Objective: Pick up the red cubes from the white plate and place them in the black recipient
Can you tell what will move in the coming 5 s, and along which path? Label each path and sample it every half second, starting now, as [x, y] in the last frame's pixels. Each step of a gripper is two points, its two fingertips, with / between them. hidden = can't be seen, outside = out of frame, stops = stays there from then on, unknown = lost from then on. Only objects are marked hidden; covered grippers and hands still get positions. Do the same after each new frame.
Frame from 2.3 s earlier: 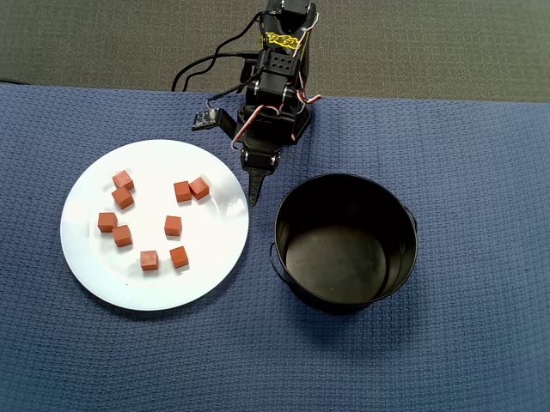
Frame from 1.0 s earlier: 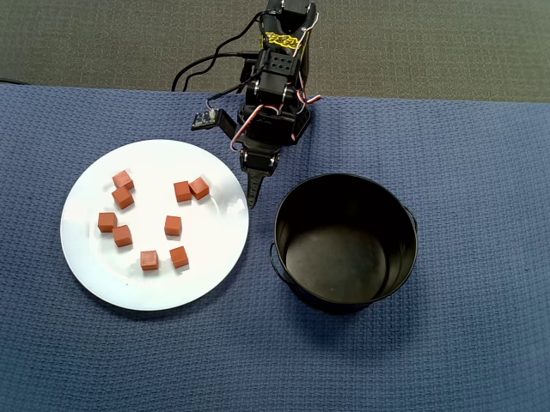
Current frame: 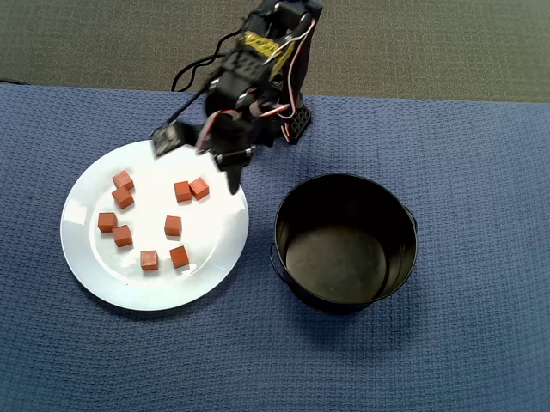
red cube: [199, 188] [199, 188] [199, 188] [199, 188] [195, 188] [273, 199] [351, 244] stops
red cube: [182, 191] [182, 191] [182, 191] [182, 191] [177, 193] [176, 193] [176, 193] [176, 193] [176, 193] [179, 195] [192, 203]
gripper: [224, 170]/[230, 185] [193, 179]/[205, 190] [189, 184]/[197, 197] [194, 183]/[203, 195] [192, 186]/[193, 189] [277, 192]/[278, 195] [288, 201]/[309, 227] [173, 182]/[191, 202] [162, 190]/[180, 207] [170, 189]/[182, 204] [174, 195]/[175, 197]

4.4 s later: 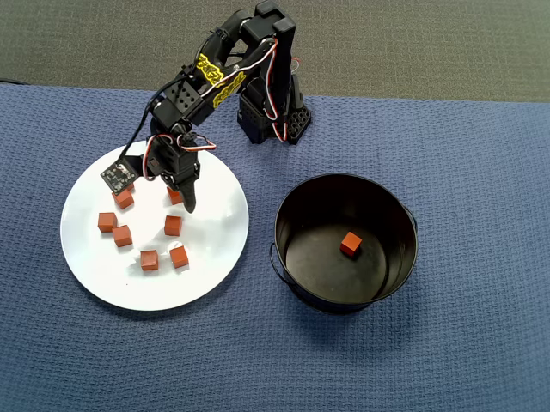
red cube: [351, 244] [351, 244] [354, 239] [362, 226] [353, 233] stops
red cube: [176, 193] [190, 202] [240, 229] [345, 284] [342, 298] stops
red cube: [173, 226] [173, 226] [173, 226] [173, 226] [173, 226] [173, 226] [173, 225] [173, 224] [174, 221] [179, 218] [233, 214]
gripper: [170, 190]/[184, 206] [171, 191]/[172, 194] [239, 220]/[240, 222] [317, 221]/[342, 245] [180, 204]/[191, 232] [164, 211]/[159, 230] [185, 212]/[181, 229] [185, 215]/[183, 225] [178, 217]/[176, 229] [176, 217]/[176, 220] [239, 209]/[239, 211]

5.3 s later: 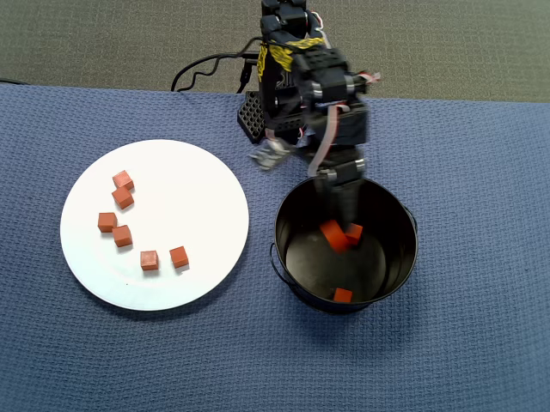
red cube: [334, 236] [377, 258] stops
red cube: [179, 257] [179, 257] [179, 257] [179, 257] [179, 257] [177, 253] [222, 221] [351, 250] [354, 251] stops
gripper: [335, 217]/[346, 227] [203, 209]/[206, 235] [181, 233]/[198, 259] [173, 248]/[188, 272] [171, 252]/[182, 273] [171, 251]/[172, 253] [216, 218]/[217, 220] [333, 221]/[349, 237] [188, 228]/[198, 270] [161, 242]/[168, 286] [147, 250]/[147, 294]

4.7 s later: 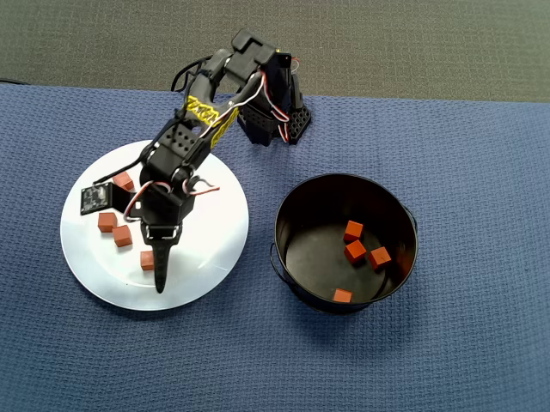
red cube: [150, 260] [150, 260] [150, 256] [150, 245] [232, 255] [319, 267] [376, 276] stops
gripper: [158, 246]/[161, 291] [148, 253]/[149, 295] [144, 255]/[144, 275] [143, 244]/[143, 247] [232, 235]/[232, 237] [310, 221]/[336, 246] [167, 227]/[174, 267] [151, 232]/[156, 272] [146, 232]/[161, 271] [135, 225]/[148, 262] [122, 230]/[134, 265]

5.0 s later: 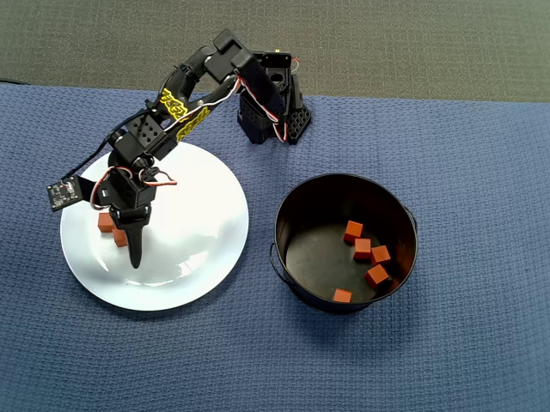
red cube: [122, 236] [123, 228] [141, 223] [258, 240] [351, 260] stops
red cube: [107, 222] [106, 222] [105, 222] [105, 222] [105, 222] [105, 222] [105, 222] [107, 221] [117, 217] [128, 212] [150, 210]
gripper: [121, 230]/[133, 265] [116, 232]/[119, 243] [123, 217]/[123, 220] [273, 230]/[274, 232] [287, 219]/[314, 251] [147, 220]/[159, 258] [94, 214]/[101, 252] [87, 214]/[93, 249] [99, 218]/[105, 249] [103, 221]/[103, 223] [166, 211]/[165, 213]

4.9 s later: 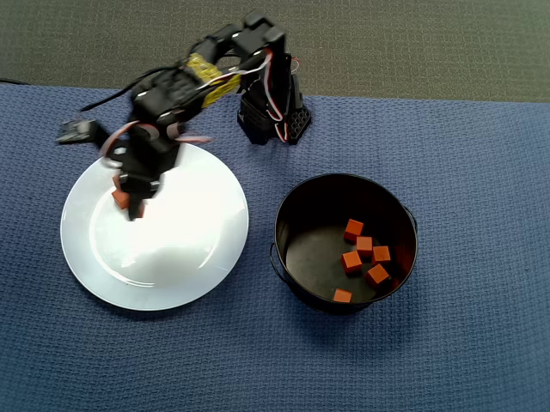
red cube: [352, 262] [358, 263] [364, 264] stops
red cube: [136, 209] [207, 218] [278, 227] [307, 231] stops
red cube: [123, 197] [123, 197] [123, 197] [123, 197] [123, 197] [123, 197] [123, 197] [123, 197] [124, 199] [128, 202] [180, 213]
gripper: [139, 209]/[139, 211] [301, 219]/[302, 221] [215, 218]/[241, 249] [127, 192]/[152, 222] [111, 183]/[135, 212] [101, 192]/[124, 221] [94, 197]/[115, 226] [100, 201]/[119, 228] [109, 206]/[128, 233] [120, 206]/[136, 228] [124, 208]/[125, 211]

